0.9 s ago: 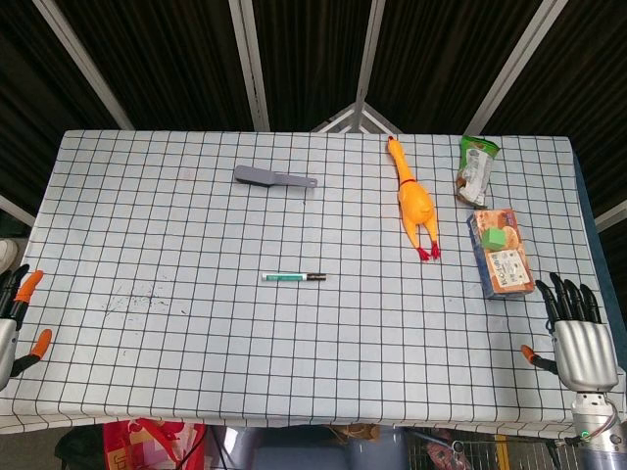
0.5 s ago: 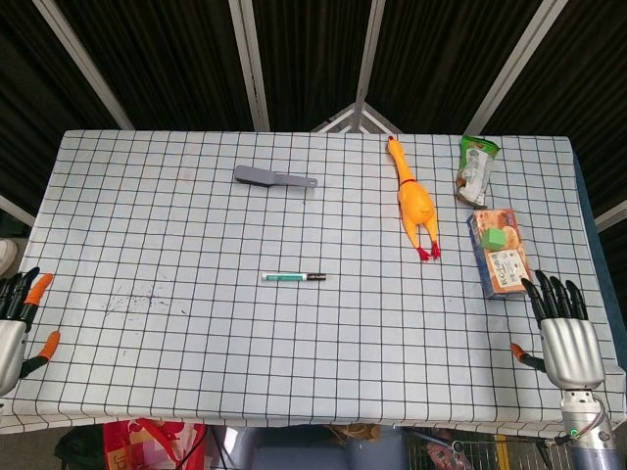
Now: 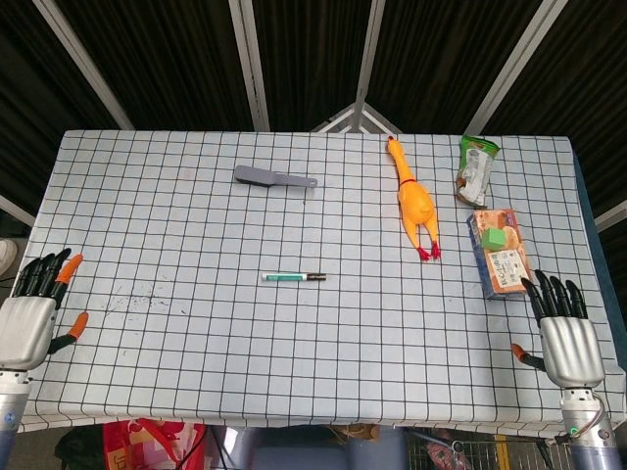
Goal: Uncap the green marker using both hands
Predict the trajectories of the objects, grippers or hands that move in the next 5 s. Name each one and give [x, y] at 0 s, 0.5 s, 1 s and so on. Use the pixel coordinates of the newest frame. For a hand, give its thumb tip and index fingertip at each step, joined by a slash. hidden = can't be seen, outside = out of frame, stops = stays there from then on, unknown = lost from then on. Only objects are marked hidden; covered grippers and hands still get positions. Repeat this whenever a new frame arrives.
left robot hand: [85, 314]/[80, 257] [122, 272]/[128, 224] [196, 269]/[202, 236] [254, 272]/[260, 250] [278, 278]/[283, 261] [284, 281]/[288, 266] [283, 282]/[287, 270] [280, 283]/[285, 273] [279, 284]/[284, 275] [279, 279]/[283, 269] [284, 270]/[286, 260]
right robot hand: [513, 345]/[522, 279] [502, 342]/[507, 276] [499, 337]/[503, 272] [500, 336]/[503, 273] [501, 339]/[505, 276] [499, 340]/[502, 278] [499, 341]/[502, 280] [499, 342]/[503, 281] [498, 343]/[502, 281] [499, 338]/[503, 276] [481, 320]/[485, 258]

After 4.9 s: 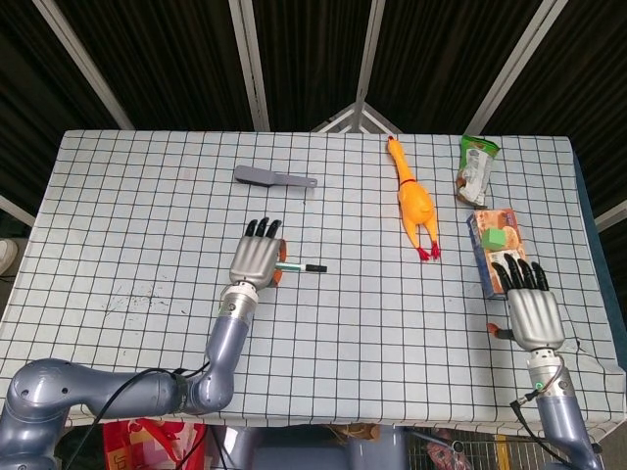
green and white marker: [284, 266] [306, 262] [323, 267] [327, 265] [329, 266] [330, 266] [328, 265] [330, 264] [326, 264] [312, 263] [291, 265]
black marker cap: [316, 268] [340, 267] [358, 273] [362, 270] [365, 270] [365, 271] [364, 270] [365, 272] [365, 255] [381, 209] [392, 178]
left robot hand: [279, 271]/[282, 260] [301, 267]/[304, 258] [318, 272]/[321, 261] [323, 271]/[326, 260] [325, 271]/[328, 260] [326, 271]/[329, 260] [325, 270]/[327, 259] [326, 269]/[329, 258] [318, 268]/[321, 258] [303, 267]/[306, 257] [282, 267]/[286, 253]
right robot hand: [489, 325]/[493, 263] [450, 299]/[452, 238] [408, 288]/[409, 240] [380, 289]/[382, 252] [365, 284]/[369, 258] [362, 278]/[366, 261] [362, 275]/[365, 264] [363, 276]/[367, 267] [371, 272]/[375, 269] [383, 275]/[387, 273] [400, 279]/[405, 261]

